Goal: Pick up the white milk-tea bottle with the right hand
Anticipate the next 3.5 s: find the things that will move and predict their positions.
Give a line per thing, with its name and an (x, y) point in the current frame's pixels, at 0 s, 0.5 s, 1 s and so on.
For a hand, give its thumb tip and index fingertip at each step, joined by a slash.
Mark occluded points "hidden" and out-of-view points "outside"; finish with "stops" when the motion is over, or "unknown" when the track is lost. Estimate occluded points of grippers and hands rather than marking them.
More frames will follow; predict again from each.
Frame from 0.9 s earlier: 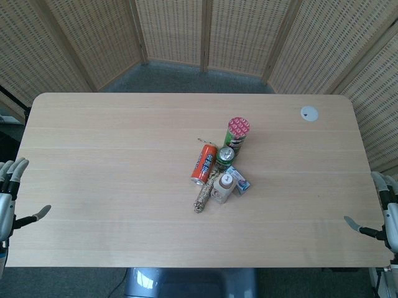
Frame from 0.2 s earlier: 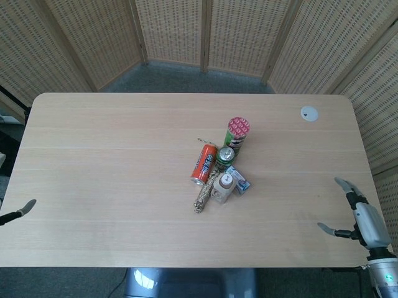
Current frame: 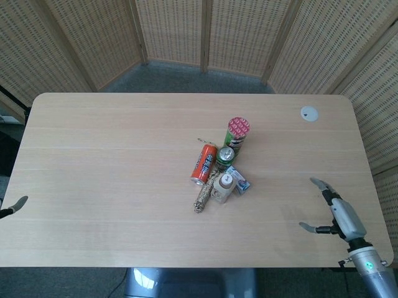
right robot hand: (300, 223)/(311, 178) (274, 204)/(283, 162) (250, 204)/(256, 163) (230, 202)/(236, 162) (216, 200)/(223, 160) (214, 191)/(228, 153) (216, 192)/(221, 175) (221, 185)/(224, 165)

